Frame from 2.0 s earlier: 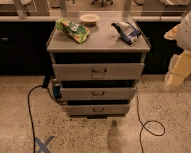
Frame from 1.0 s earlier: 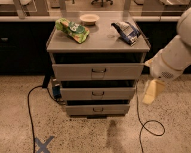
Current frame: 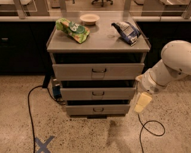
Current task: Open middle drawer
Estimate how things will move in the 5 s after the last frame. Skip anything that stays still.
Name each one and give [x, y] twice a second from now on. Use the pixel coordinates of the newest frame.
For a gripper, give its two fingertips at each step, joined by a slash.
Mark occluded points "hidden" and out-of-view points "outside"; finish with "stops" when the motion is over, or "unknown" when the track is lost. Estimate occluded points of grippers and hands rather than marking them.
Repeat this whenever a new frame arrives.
robot gripper with yellow fingers: [135, 113]/[136, 79] [127, 115]/[131, 82] [123, 115]/[129, 85] [122, 114]/[129, 86] [118, 110]/[127, 85] [114, 106]/[124, 84] [114, 106]/[122, 85] [113, 105]/[122, 85] [113, 103]/[121, 85] [113, 103]/[121, 85] [112, 102]/[121, 86]

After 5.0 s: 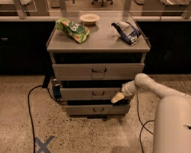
grey drawer with black handle: [98, 93] [98, 93] [98, 93] [98, 94] [98, 95] [98, 97] stops
robot gripper with yellow fingers: [112, 102]/[121, 86] [110, 102]/[120, 86] [111, 102]/[120, 87] [110, 104]/[118, 88] [109, 106]/[117, 89] [109, 110]/[118, 92] [108, 116]/[118, 97] [105, 115]/[115, 95] [102, 114]/[113, 94] [103, 114]/[113, 94] [103, 112]/[113, 92]

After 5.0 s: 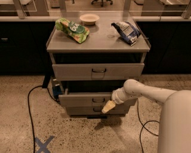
grey drawer with black handle: [98, 97] [98, 97] [98, 97] [98, 98] [98, 99] [98, 100] [99, 102] [99, 104] [99, 108] stops
robot gripper with yellow fingers: [103, 112]/[113, 92] [103, 109]/[113, 91] [104, 109]/[113, 93] [103, 110]/[113, 95] [103, 112]/[112, 97] [102, 115]/[111, 98] [103, 120]/[111, 103] [104, 121]/[112, 105] [107, 127]/[113, 112] [107, 129]/[113, 113] [107, 133]/[113, 115]

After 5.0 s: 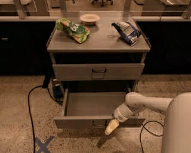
grey drawer with black handle: [99, 109] [99, 111] [99, 111] [99, 112] [99, 113] [99, 114] [99, 114] [100, 115] [100, 116] stops
robot gripper with yellow fingers: [107, 133]/[113, 115] [108, 138]/[114, 120] [107, 138]/[113, 120] [107, 140]/[114, 121] [108, 141]/[114, 122] [108, 143]/[113, 123] [107, 144]/[113, 124] [107, 145]/[113, 125] [107, 148]/[113, 128] stops

